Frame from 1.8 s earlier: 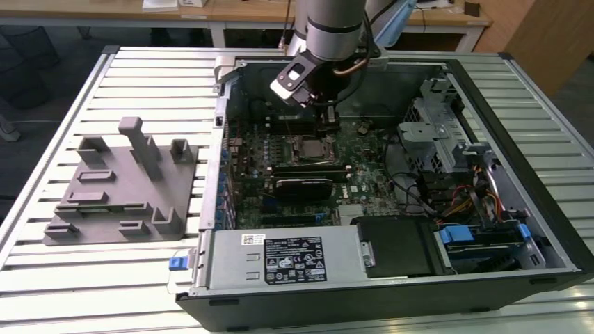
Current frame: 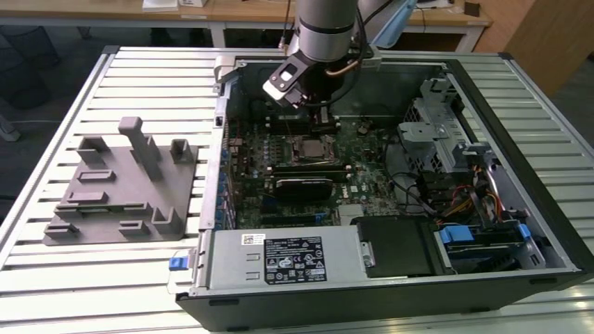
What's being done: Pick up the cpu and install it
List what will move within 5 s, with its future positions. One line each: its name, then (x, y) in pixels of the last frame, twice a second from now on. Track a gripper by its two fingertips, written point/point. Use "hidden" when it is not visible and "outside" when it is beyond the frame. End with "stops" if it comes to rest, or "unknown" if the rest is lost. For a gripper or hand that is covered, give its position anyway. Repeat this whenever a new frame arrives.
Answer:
gripper: (313, 141)/(313, 141) (310, 142)/(310, 141) (308, 143)/(308, 142) (305, 144)/(305, 143) (303, 145)/(303, 144) (302, 146)/(302, 146) stops

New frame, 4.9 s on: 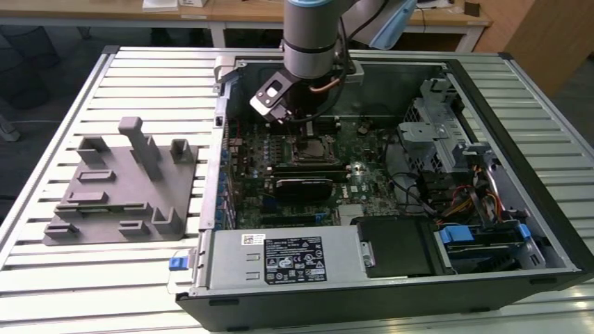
metal CPU socket retention frame: (299, 143) (300, 143) (302, 143) (304, 144) (306, 145) (308, 146) (310, 147) stops

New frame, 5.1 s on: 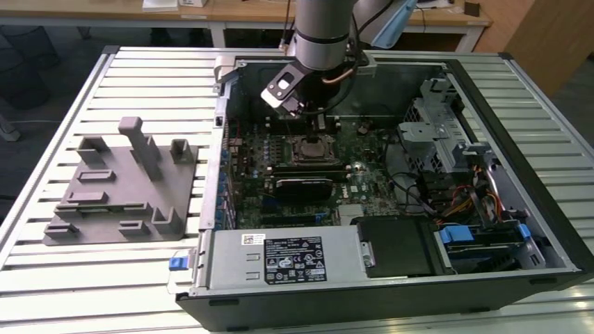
gripper: (311, 145)/(311, 145) (311, 145)/(311, 144) (312, 143)/(312, 142) (312, 140)/(312, 139) (312, 137)/(312, 137) (313, 131)/(313, 131) stops

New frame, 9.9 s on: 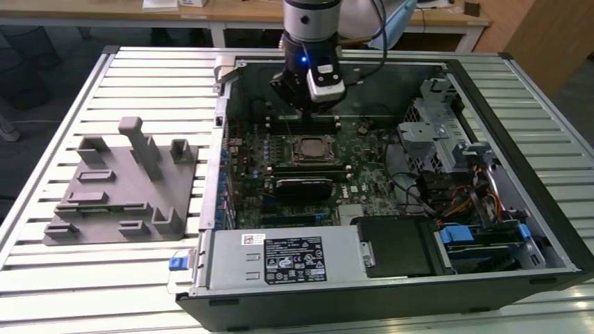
gripper: (307, 129)/(306, 129) (307, 129)/(306, 129) (307, 130)/(306, 130) (306, 130)/(306, 130) (303, 130)/(302, 130) (296, 130)/(295, 130) (291, 130)/(290, 130) (284, 130)/(283, 130) (280, 129)/(280, 129) (278, 126)/(278, 126) (277, 124)/(276, 124)

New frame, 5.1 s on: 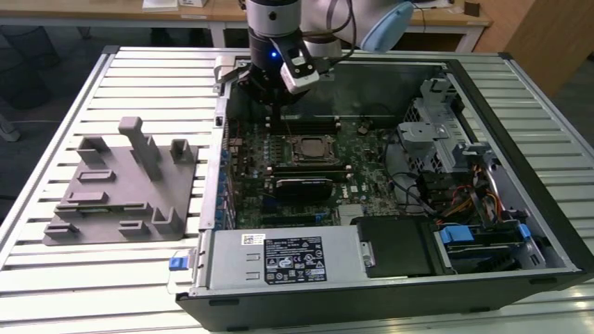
thin metal socket lever: (287, 126) (287, 126) (288, 126) (289, 126) (294, 125) (304, 129) stops
gripper: (277, 123)/(276, 123) (278, 123)/(277, 123) (280, 123)/(279, 123) (282, 123)/(281, 123) (290, 123)/(289, 123) (296, 123)/(295, 123) (296, 121)/(296, 121) (297, 123)/(297, 123) stops

